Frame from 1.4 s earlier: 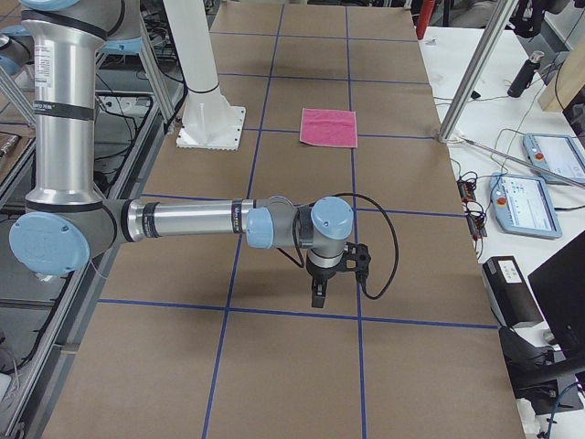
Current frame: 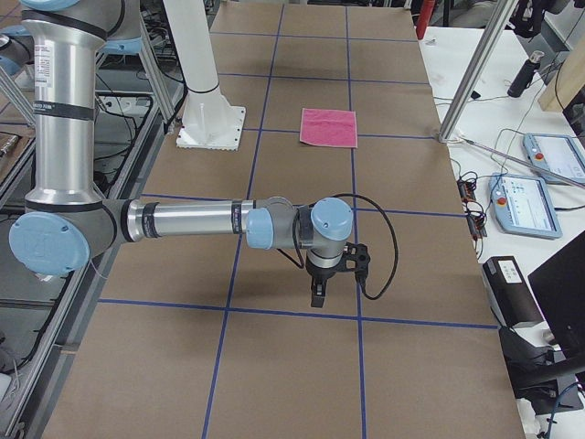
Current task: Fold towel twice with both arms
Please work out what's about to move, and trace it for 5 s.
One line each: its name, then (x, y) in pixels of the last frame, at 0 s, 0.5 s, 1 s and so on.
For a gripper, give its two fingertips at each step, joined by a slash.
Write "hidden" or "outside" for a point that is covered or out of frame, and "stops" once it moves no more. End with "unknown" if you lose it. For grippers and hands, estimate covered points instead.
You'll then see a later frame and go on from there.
robot's left gripper: outside outside/(322, 0) outside/(321, 0) outside/(321, 1) outside/(322, 3) (325, 8)/(328, 14) (327, 29)/(330, 33) (320, 53)/(327, 57) (316, 66)/(322, 72) stops
robot's right gripper: (318, 270)/(316, 301) (317, 270)/(316, 301) (319, 262)/(317, 292) (335, 229)/(333, 257) (344, 187)/(338, 211) (341, 148)/(332, 169) (325, 127)/(315, 145) (310, 124)/(300, 141) (307, 125)/(296, 140) (307, 129)/(296, 143) (307, 131)/(297, 144)

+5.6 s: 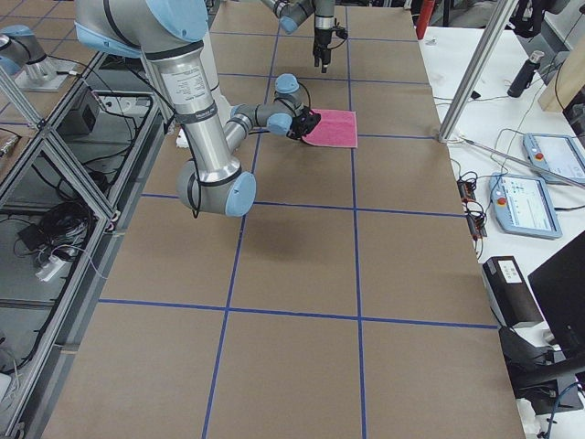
robot's left gripper: (315, 67)/(322, 73) (315, 67)/(322, 73) (316, 74)/(325, 79) (311, 82)/(320, 88) (304, 90)/(313, 95) (298, 97)/(306, 103) (297, 103)/(305, 109) (297, 105)/(303, 110) (295, 107)/(301, 112) stops

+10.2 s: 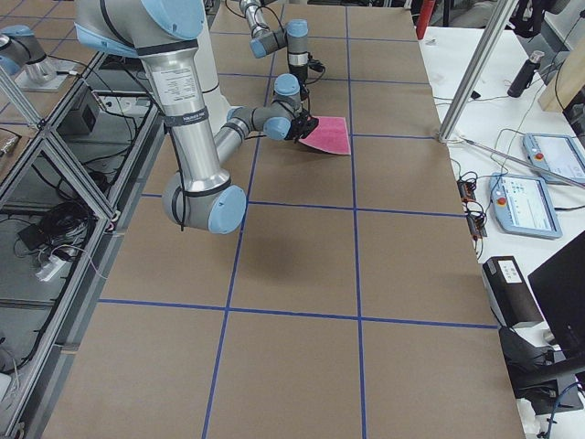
robot's left gripper: (299, 109)/(299, 109) (298, 109)/(298, 109) (306, 107)/(306, 107) (329, 108)/(329, 108) (338, 110)/(338, 110) (340, 110)/(340, 110) (341, 110)/(341, 110) (343, 112)/(343, 112) (344, 111)/(344, 111) (342, 109)/(348, 111) (344, 105)/(355, 108)
robot's right gripper: (296, 138)/(296, 138) (290, 136)/(290, 136) (299, 137)/(299, 137) (320, 136)/(320, 136) (332, 139)/(332, 139) (338, 140)/(338, 140) (339, 143)/(339, 143) (339, 145)/(339, 145) (339, 146)/(339, 146) (343, 142)/(335, 149) (337, 141)/(329, 148)

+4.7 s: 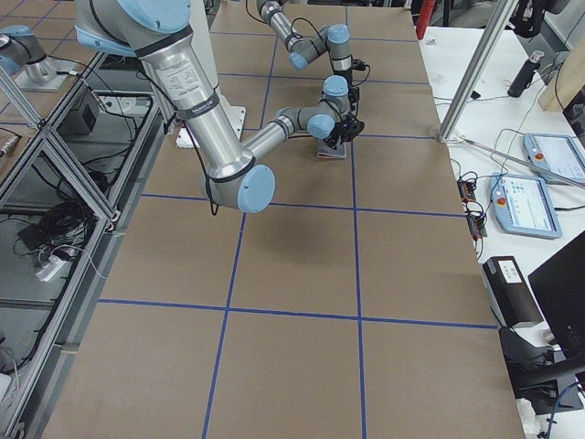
pink and grey towel: (331, 137) (331, 137) (331, 137) (331, 137) (331, 137) (330, 137) (330, 136) (329, 135) (310, 134) (301, 134) (301, 134)
robot's left gripper: (341, 106)/(352, 110) (344, 104)/(356, 107) (344, 104)/(356, 107) (344, 104)/(356, 107) (344, 104)/(356, 107) (344, 104)/(356, 107) (344, 104)/(356, 107) (345, 104)/(357, 107) (343, 103)/(355, 106) (339, 103)/(351, 106) (323, 107)/(334, 110)
robot's right gripper: (342, 141)/(334, 148) (328, 142)/(320, 148) (322, 146)/(314, 150) (327, 147)/(317, 152) (324, 148)/(315, 153) (321, 149)/(315, 152) (318, 152)/(318, 152) (311, 144)/(311, 144) (283, 131)/(282, 131) (282, 123)/(273, 128) (320, 127)/(302, 138)

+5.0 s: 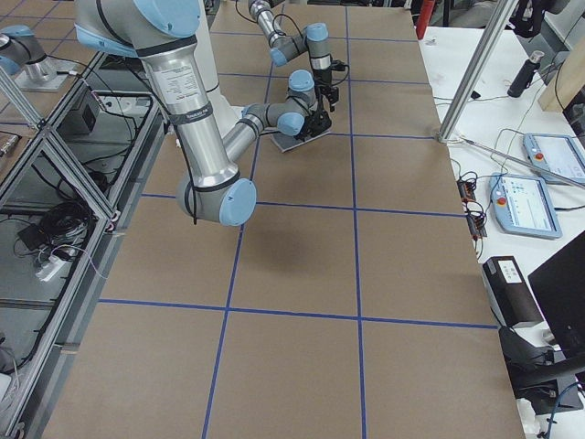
pink and grey towel: (301, 134) (301, 134) (301, 133) (302, 133) (319, 129) (330, 128) stops
robot's left gripper: (322, 108)/(333, 110) (310, 115)/(318, 119) (308, 118)/(314, 121) (313, 119)/(313, 119) (330, 119)/(330, 119) (351, 122)/(352, 122) (347, 113)/(358, 114) (328, 109)/(337, 110) (309, 117)/(317, 120) (305, 120)/(311, 123) (308, 122)/(308, 122)
robot's right gripper: (320, 128)/(303, 139) (331, 136)/(313, 147) (331, 138)/(313, 149) (331, 139)/(313, 150) (333, 139)/(315, 150) (336, 139)/(318, 151) (338, 139)/(320, 151) (340, 138)/(322, 150) stops

